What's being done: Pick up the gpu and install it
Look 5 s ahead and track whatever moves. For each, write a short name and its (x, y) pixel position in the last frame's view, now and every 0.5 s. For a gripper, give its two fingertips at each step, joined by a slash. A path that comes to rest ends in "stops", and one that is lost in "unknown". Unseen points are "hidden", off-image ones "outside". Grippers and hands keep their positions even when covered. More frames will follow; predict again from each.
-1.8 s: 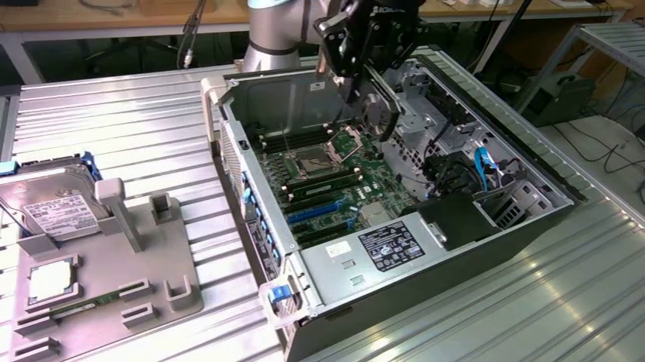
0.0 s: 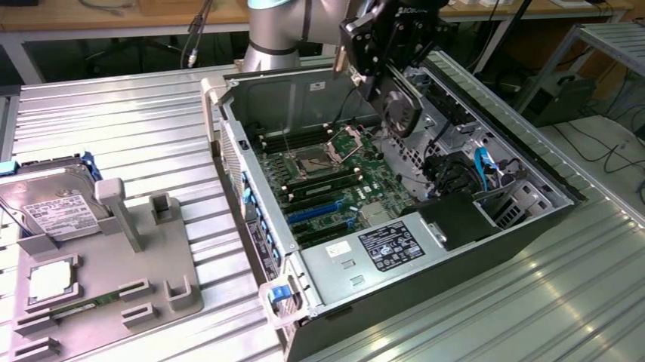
graphics card with black fan: (378, 87) (379, 86) (379, 85) (378, 83) (377, 83) (374, 83) (373, 84) (372, 86) (371, 91) (370, 95) (368, 100)
gripper: (380, 93)/(367, 96) (379, 92)/(367, 96) (378, 92)/(367, 97) (377, 92)/(367, 98) (376, 92)/(367, 98) (375, 93)/(368, 100) (374, 93)/(368, 101) (373, 94)/(368, 102) (371, 98)/(368, 107) (370, 103)/(368, 112) (368, 108)/(368, 118)

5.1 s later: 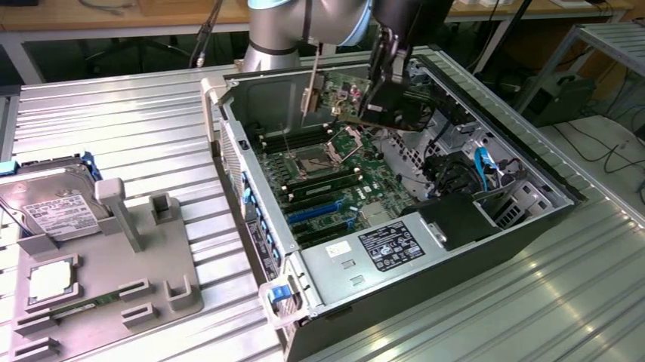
graphics card with black fan: (368, 102) (366, 108) (364, 113) (363, 118) (362, 123) (360, 126) (358, 131) (356, 135) (352, 140) (349, 144) (345, 149)
gripper: (368, 109)/(368, 119) (365, 115)/(367, 125) (363, 121)/(366, 132) (361, 127)/(365, 137) (360, 130)/(365, 140) (360, 132)/(365, 142) (358, 135)/(363, 145) (356, 139)/(361, 148) (349, 144)/(355, 154) (346, 148)/(352, 157) (345, 150)/(351, 159)

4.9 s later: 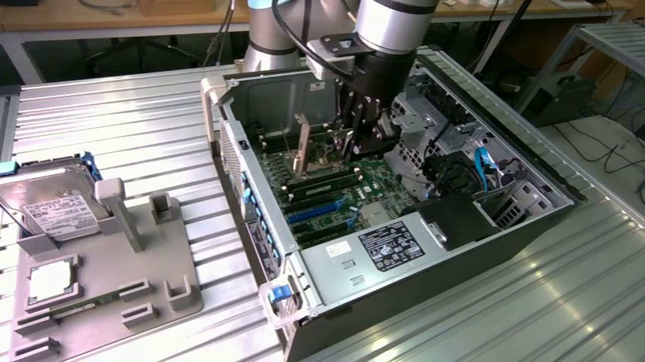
graphics card with black fan: (346, 148) (341, 153) (337, 158) (333, 163) (330, 167) (329, 170) (329, 174) (328, 177) (327, 179) stops
gripper: (346, 149)/(352, 158) (339, 155)/(345, 164) (332, 160)/(338, 170) (330, 165)/(336, 175) (326, 169)/(331, 179) (328, 175)/(334, 185) (327, 179)/(332, 189) (325, 181)/(331, 191) stops

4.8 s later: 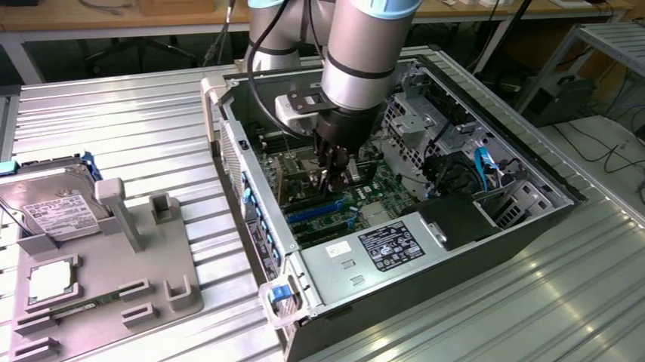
graphics card with black fan: (326, 181) (326, 184) (325, 187) (324, 190) (322, 192) (321, 195) (319, 197) (318, 198) stops
gripper: (324, 184)/(329, 194) (322, 185)/(326, 195) (322, 189)/(327, 199) (320, 192)/(325, 202) (319, 195)/(324, 205) (316, 197)/(321, 208) (315, 200)/(319, 210) stops

